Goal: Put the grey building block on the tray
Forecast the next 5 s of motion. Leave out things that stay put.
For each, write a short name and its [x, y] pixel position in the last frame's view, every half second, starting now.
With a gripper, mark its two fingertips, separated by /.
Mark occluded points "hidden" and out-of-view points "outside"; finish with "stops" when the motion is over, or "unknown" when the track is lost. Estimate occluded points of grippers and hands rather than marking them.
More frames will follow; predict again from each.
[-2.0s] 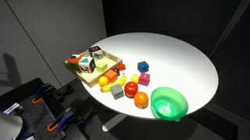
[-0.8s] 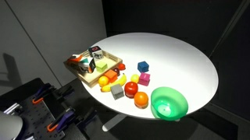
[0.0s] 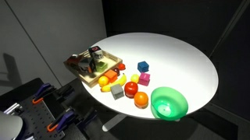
gripper: outside [77, 7]/[68, 3] [93, 14]/[82, 9] [96, 15]/[85, 10] [99, 22]/[88, 16] [110, 37]/[100, 32] [114, 51]/[105, 45] [118, 64]/[110, 57] [122, 75]/[115, 66] [122, 84]/[116, 74] [122, 88]/[117, 77]

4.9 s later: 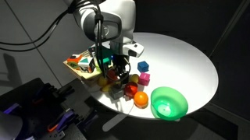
grey building block: [117, 92] [117, 92] [117, 92] [117, 92] [117, 90] [115, 80] [112, 70] [106, 63] [100, 60] [99, 56] [104, 55]
gripper: [122, 87]/[117, 76] [121, 91]/[116, 80] [121, 94]/[115, 82] [120, 95]/[115, 86] [119, 94]/[116, 87] [119, 83]/[114, 78] [114, 69]/[110, 65] [109, 63]/[104, 60] [103, 60]/[98, 57] [102, 55]/[97, 53] [107, 53]/[102, 52]

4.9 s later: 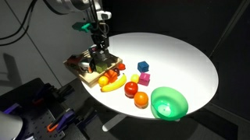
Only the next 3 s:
grey building block: [103, 54] [109, 60] [109, 61] stops
gripper: [106, 54]/[101, 52] [110, 53]/[103, 50] [112, 55]/[104, 51] [106, 54]/[99, 49] [101, 50]/[92, 44] [98, 44]/[89, 39] [95, 39]/[86, 34]

